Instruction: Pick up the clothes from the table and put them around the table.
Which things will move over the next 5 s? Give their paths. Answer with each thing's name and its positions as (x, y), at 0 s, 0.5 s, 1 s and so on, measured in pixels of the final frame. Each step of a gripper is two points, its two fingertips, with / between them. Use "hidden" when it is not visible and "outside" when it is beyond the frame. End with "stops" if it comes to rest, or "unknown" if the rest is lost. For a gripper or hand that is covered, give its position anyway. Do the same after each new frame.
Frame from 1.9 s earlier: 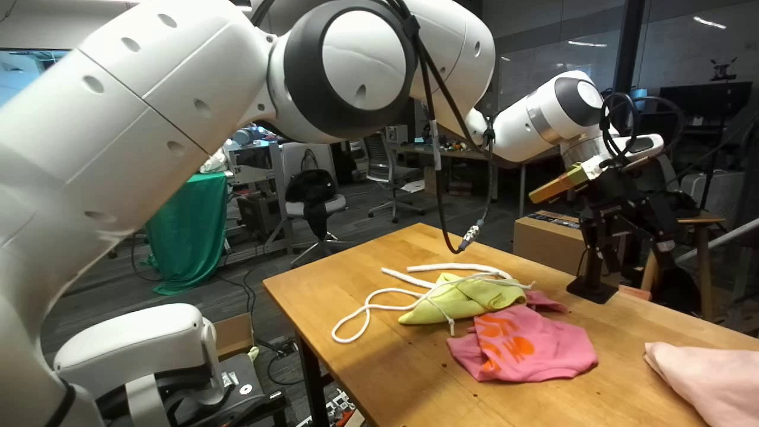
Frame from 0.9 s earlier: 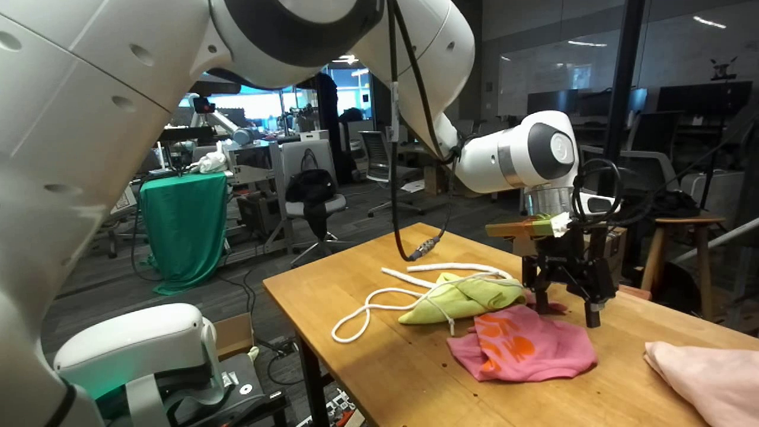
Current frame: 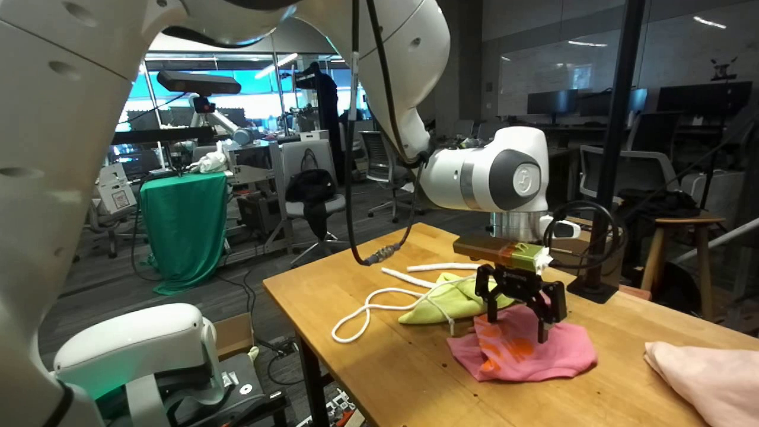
pink garment with orange print: (523, 343) (525, 345) (528, 348) (535, 353) (552, 364) (561, 378) (554, 392) (547, 407) (544, 417) stops
gripper: (542, 341)/(495, 323) (537, 352)/(491, 333) (523, 357)/(503, 348) (524, 358)/(518, 356) (539, 359)/(534, 356) (546, 369)/(541, 365) (539, 389)/(533, 384) (526, 424)/(521, 417) outside outside outside/(491, 389)

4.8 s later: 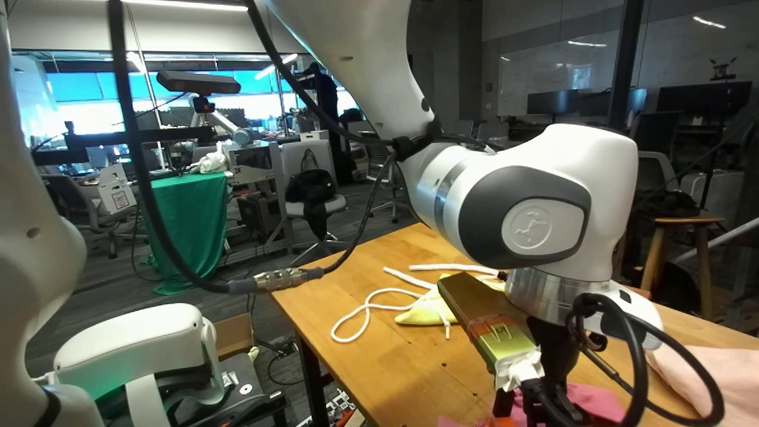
yellow-green cloth: (467, 301) (467, 301) (467, 301) (467, 301) (467, 301) (467, 301) (467, 301) (467, 302) (473, 304) (482, 304) (485, 293)
thin white rope: (425, 304) (425, 304) (425, 304) (425, 304) (425, 304) (425, 304) (425, 304) (425, 304) (430, 305) (439, 305) (439, 300)
thick white rope: (457, 279) (457, 279) (457, 279) (457, 279) (457, 279) (457, 279) (457, 279) (457, 279) (460, 280) (467, 282) (472, 283)
gripper: outside/(503, 420) (508, 381)/(464, 344) (484, 338)/(443, 315) (482, 315)/(440, 299) (471, 303)/(430, 290) (483, 297)/(441, 289) (493, 301)/(451, 294) (500, 307)/(459, 300) (502, 312)/(474, 306) (499, 311)/(491, 309) (504, 291)/(496, 290)

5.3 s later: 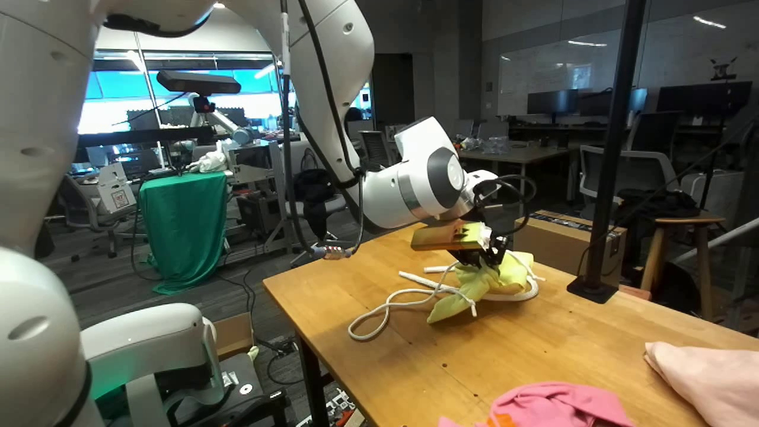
yellow-green cloth: (483, 282) (480, 268) (510, 248) (521, 240) (515, 247) (510, 265) (507, 280) (499, 292) (473, 300) (440, 302) (410, 306)
thin white rope: (435, 295) (436, 286) (459, 282) (468, 279) (472, 284) (484, 299) (491, 308) stops
gripper: (495, 275)/(488, 275) (488, 259)/(482, 259) (520, 243)/(513, 243) (528, 207)/(523, 210) (513, 220)/(510, 224) (518, 241)/(514, 246) (518, 253)/(511, 256) (522, 272)/(514, 272) (493, 284)/(486, 282) (465, 290)/(457, 287) (431, 297)/(423, 294)

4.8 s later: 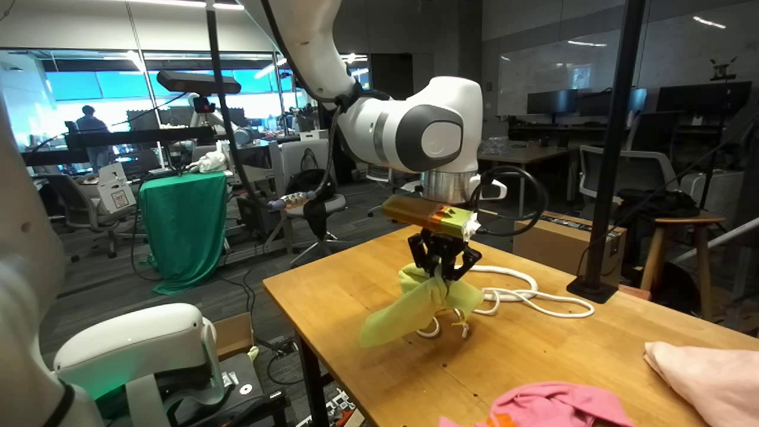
yellow-green cloth: (421, 304) (394, 310) (383, 320) (370, 331) (356, 341) (345, 338) (333, 333) (322, 328) (330, 349) (334, 363) (334, 363)
gripper: (444, 294)/(437, 291) (419, 301)/(411, 298) (410, 310)/(402, 306) (406, 329)/(398, 325) (393, 337)/(385, 333) (383, 332)/(376, 327) (371, 326)/(364, 321) (358, 323)/(352, 318) (368, 326)/(344, 308) (381, 325)/(344, 299) (431, 316)/(389, 305)

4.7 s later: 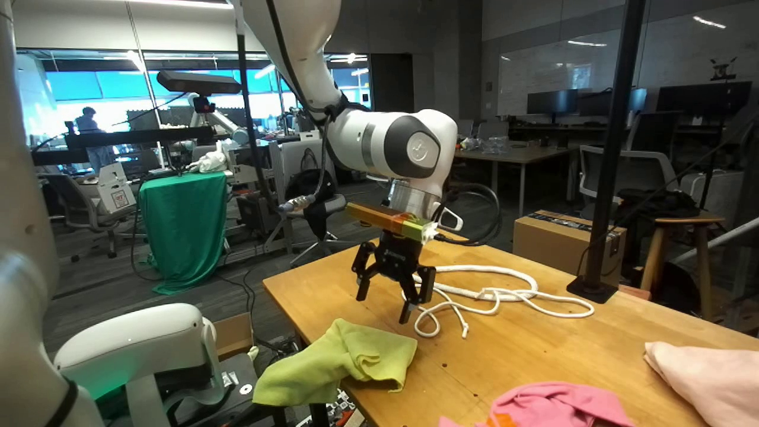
thin white rope: (491, 308) (491, 308) (491, 308) (491, 308) (491, 308) (491, 308) (491, 308) (491, 309) (495, 310) (500, 310) (508, 313)
gripper: (403, 322)/(363, 301) (445, 312)/(403, 305) (452, 303)/(415, 300) (456, 298)/(420, 295) (459, 294)/(424, 292) (486, 284)/(452, 282) (507, 292)/(473, 288) (527, 300)/(493, 296) (534, 312)/(500, 303) (535, 316)/(514, 308) (532, 316)/(531, 315)

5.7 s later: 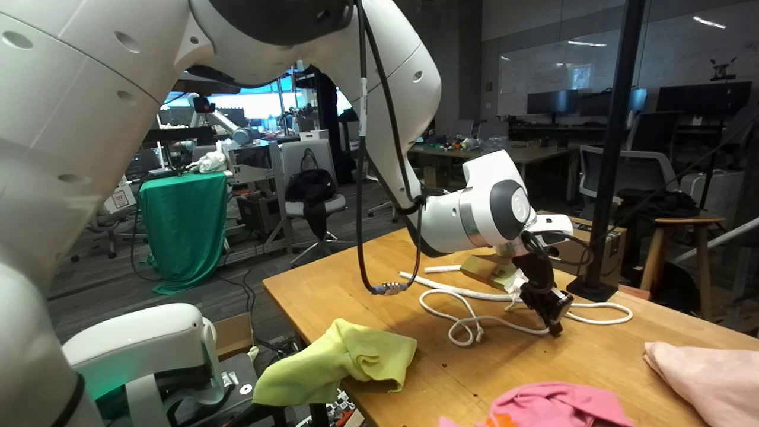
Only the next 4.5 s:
thin white rope: (518, 318) (522, 320) (524, 323) (527, 325) (531, 331) (534, 336) stops
gripper: (556, 331)/(554, 330) (562, 338)/(560, 337) (572, 346)/(570, 345) (575, 354)/(573, 353) (583, 368)/(581, 367) (590, 380)/(588, 379) (593, 377)/(577, 368) (593, 362)/(554, 344) (584, 339)/(542, 322) (545, 305)/(506, 293)

